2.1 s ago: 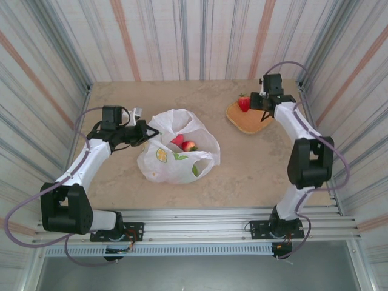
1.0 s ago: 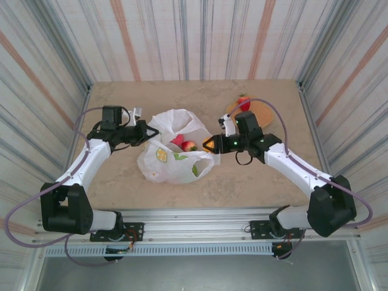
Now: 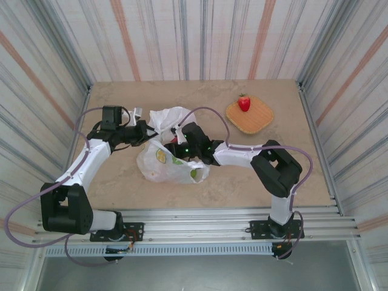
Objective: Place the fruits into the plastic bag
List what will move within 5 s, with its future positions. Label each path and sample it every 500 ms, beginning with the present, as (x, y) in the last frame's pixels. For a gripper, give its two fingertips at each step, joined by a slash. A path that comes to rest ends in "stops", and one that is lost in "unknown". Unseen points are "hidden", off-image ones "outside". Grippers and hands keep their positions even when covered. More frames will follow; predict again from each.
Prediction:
red strawberry: (244, 103) (244, 103) (244, 103) (244, 103) (244, 103) (244, 103) (244, 103) (244, 104) (245, 105) (245, 109) (229, 122)
robot's right gripper: (159, 153)/(171, 150) (165, 149)/(178, 145) (185, 141)/(200, 137) (234, 112)/(254, 113) (242, 107)/(262, 108) (241, 112)/(260, 112) (242, 111)/(260, 110) (238, 102)/(255, 101) (239, 101)/(251, 101) (239, 105)/(250, 104) (223, 118)/(234, 118)

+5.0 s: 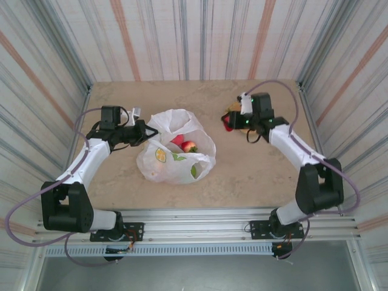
red strawberry: (229, 122) (193, 149) (179, 147) (190, 151) stops
robot's left gripper: (157, 132)/(157, 132) (158, 132)/(158, 132) (158, 132)/(158, 132) (158, 132)/(158, 132) (158, 132)/(158, 132) (158, 132)/(158, 132) (158, 132)/(158, 132) (154, 133)/(157, 130) (138, 124)/(152, 122) (188, 145)/(197, 162) (202, 152)/(207, 164)
robot's right gripper: (222, 119)/(233, 119) (188, 153)/(196, 147) (169, 146)/(179, 141) (171, 141)/(186, 135) (185, 142)/(200, 133) (188, 141)/(201, 124) (175, 133)/(184, 116) (185, 125)/(185, 125) (186, 123)/(186, 123) (187, 122)/(187, 122) (188, 120)/(188, 120)

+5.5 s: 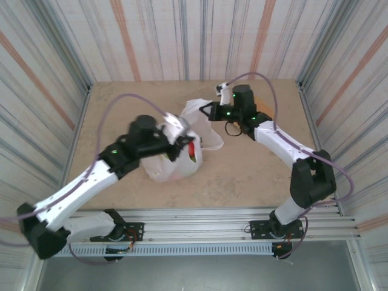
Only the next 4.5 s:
white plastic bag: (181, 142) (189, 129) (190, 132) (196, 134) (198, 136) stops
robot's left gripper: (194, 139)/(194, 139) (160, 111)/(160, 111) (163, 111)/(164, 112) (152, 113)/(167, 122) (119, 118)/(141, 120) (113, 142)/(134, 136) (109, 142)/(129, 138) (115, 139)/(135, 137) stops
robot's right gripper: (200, 109)/(200, 109) (209, 79)/(209, 79) (209, 92)/(211, 92) (222, 81)/(238, 81) (252, 95)/(276, 97) (269, 137)/(291, 143) (261, 138)/(282, 142) (261, 133)/(281, 135) stops

